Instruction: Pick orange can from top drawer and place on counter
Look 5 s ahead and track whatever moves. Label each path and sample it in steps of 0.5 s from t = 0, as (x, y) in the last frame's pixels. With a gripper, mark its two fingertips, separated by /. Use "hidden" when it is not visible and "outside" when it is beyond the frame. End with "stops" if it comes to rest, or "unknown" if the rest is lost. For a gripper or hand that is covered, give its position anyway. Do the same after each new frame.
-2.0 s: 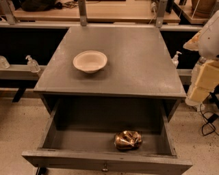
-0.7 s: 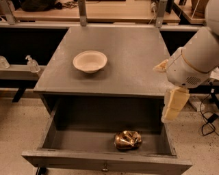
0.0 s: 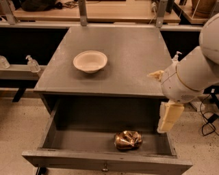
crushed orange can: (128, 140) (128, 140) (128, 140) (128, 140) (128, 140) (128, 140) (128, 140) (127, 141) (125, 143) (124, 143) (124, 145)
robot gripper with yellow fingers: (148, 76)/(160, 131) (146, 79)/(158, 133) (141, 88)/(152, 138) (142, 89)/(153, 138) (146, 81)/(156, 134) (143, 92)/(150, 131) (139, 110)/(144, 130) (136, 123)/(143, 144) (135, 133)/(140, 151) (131, 129)/(139, 154) (128, 126)/(139, 156)

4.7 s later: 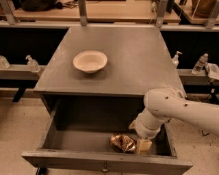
crushed orange can: (124, 144) (124, 145) (124, 147) (123, 149) (122, 147) (120, 147) (120, 146) (120, 146) (120, 147) (121, 149) (121, 151)
gray wooden drawer: (107, 136) (107, 138) (107, 139) (107, 140) (107, 140) (107, 140) (107, 140) (107, 140) (107, 140) (107, 141) (107, 142)
robot gripper with yellow fingers: (129, 128)/(139, 155) (128, 125)/(140, 157) (126, 122)/(140, 160) (125, 124)/(138, 159) (122, 126)/(134, 158) (118, 129)/(131, 158) (113, 132)/(130, 159) (112, 134)/(130, 159) (113, 133)/(131, 160) (113, 132)/(134, 161) (114, 129)/(137, 163)

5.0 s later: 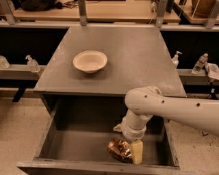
crushed orange can: (121, 151) (121, 150) (120, 149) (118, 147) (116, 145) (118, 143) (121, 141) (124, 137) (128, 130) (132, 121) (133, 118)
robot gripper with yellow fingers: (114, 129)/(137, 163) (115, 131)/(136, 163) (116, 133)/(135, 162) (118, 136)/(131, 159) (120, 136)/(130, 154) (124, 134)/(133, 152) (128, 132)/(136, 149) (131, 128)/(138, 146) (135, 122)/(141, 141) (139, 114)/(144, 135) (141, 111)/(145, 132)

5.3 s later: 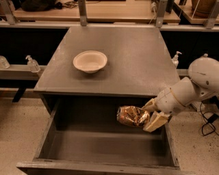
crushed orange can: (133, 116) (134, 113) (135, 109) (138, 103) (137, 96) (135, 88) (135, 82) (133, 77) (132, 74) stops
robot gripper with yellow fingers: (141, 109)/(145, 130) (142, 105)/(146, 127) (143, 102)/(147, 123) (146, 95)/(151, 117) (146, 88)/(151, 110) (144, 80)/(149, 101) (143, 74)/(149, 94) (141, 69)/(145, 89) (140, 66)/(143, 86) (139, 65)/(142, 86) (138, 64)/(141, 87)

